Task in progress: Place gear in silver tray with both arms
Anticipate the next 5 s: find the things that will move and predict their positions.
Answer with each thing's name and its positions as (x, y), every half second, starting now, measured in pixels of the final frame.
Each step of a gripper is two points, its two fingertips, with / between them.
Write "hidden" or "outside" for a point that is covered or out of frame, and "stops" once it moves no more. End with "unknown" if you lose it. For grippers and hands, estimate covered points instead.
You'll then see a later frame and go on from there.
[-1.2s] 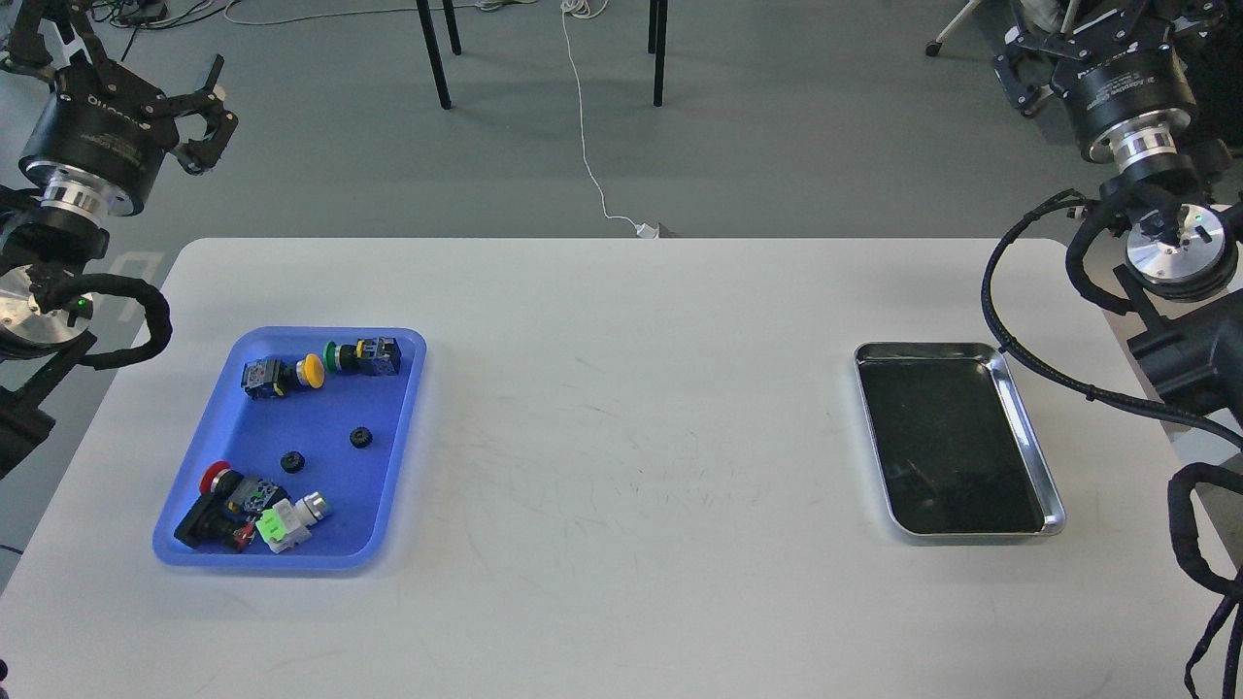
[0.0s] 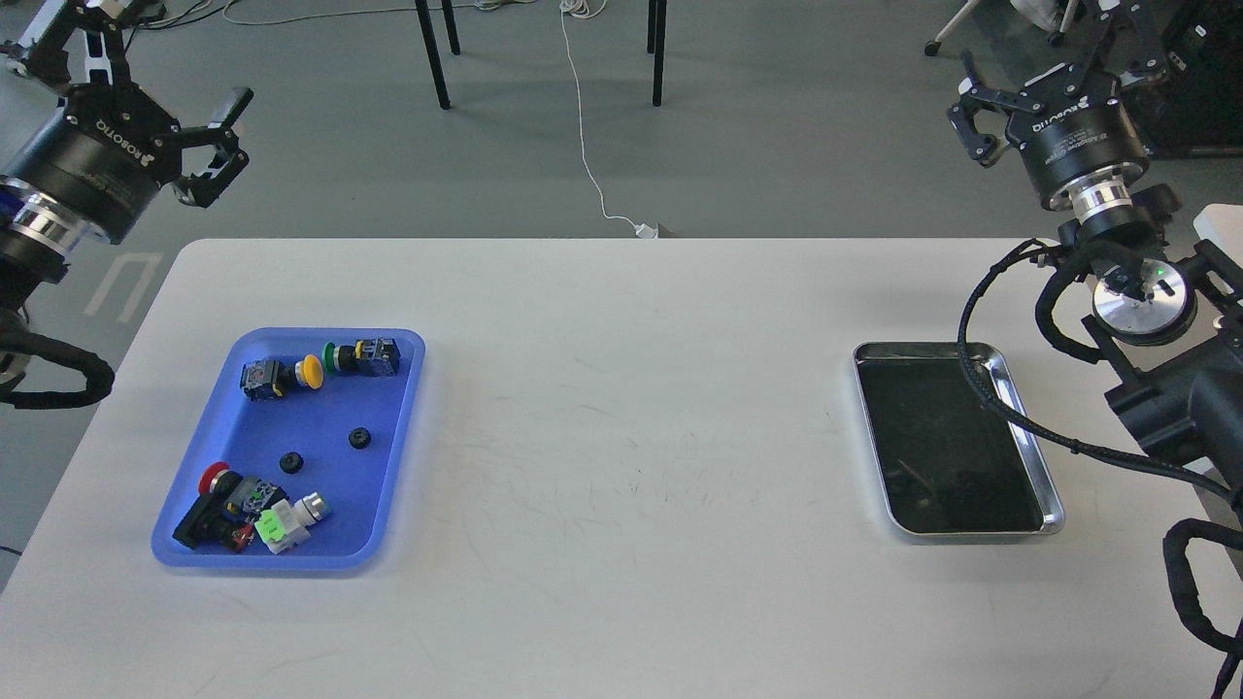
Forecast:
small black gear: (291, 462) (291, 462) (291, 462) (291, 462) (291, 462) (292, 461) (293, 461) (345, 394) (507, 335) (675, 394) (692, 432)
robot's left gripper: outside/(233, 85) (250, 179)/(248, 239) (306, 381)/(254, 356) (319, 464)/(289, 438) (302, 461)/(279, 442) (302, 463)/(282, 447) (291, 472)/(282, 465) (320, 394)/(311, 387) (528, 308)/(520, 299) (700, 411)/(693, 401) (698, 443)/(687, 426)
robot's right gripper: outside/(970, 49) outside/(968, 62) (1086, 0)/(979, 62) (1085, 9)/(979, 69) (1088, 8)/(982, 68) (1094, 5)/(988, 65) (1097, 3)/(989, 64) outside/(995, 61) outside/(1050, 59) (1239, 119)/(1130, 190) outside/(1153, 192)

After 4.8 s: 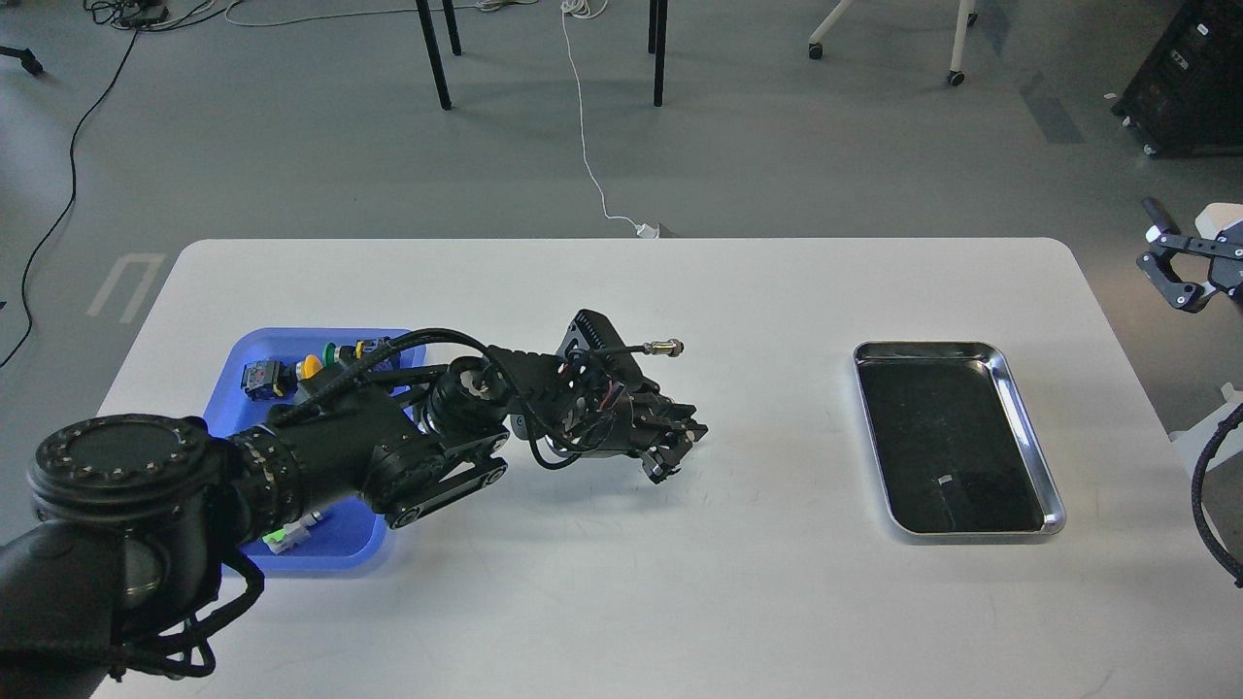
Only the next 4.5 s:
small black gear: (693, 431) (690, 435) (686, 439) (684, 441) (684, 441) (684, 441) hidden (684, 442) (746, 360) (949, 414)
robot's left gripper: (701, 432)/(693, 420) (715, 454)/(683, 410) (735, 188)/(684, 214) outside/(363, 41) outside/(213, 41) outside/(174, 32) outside/(174, 33) outside/(167, 35) outside/(159, 33) outside/(175, 27)
robot's right gripper: outside/(1156, 195) outside/(1150, 190) outside/(1142, 110) outside/(895, 80) (591, 315)/(654, 305) (651, 433)/(686, 400) (660, 453)/(690, 426) (674, 446)/(678, 443) (727, 355)/(731, 352) (926, 406)/(930, 404)

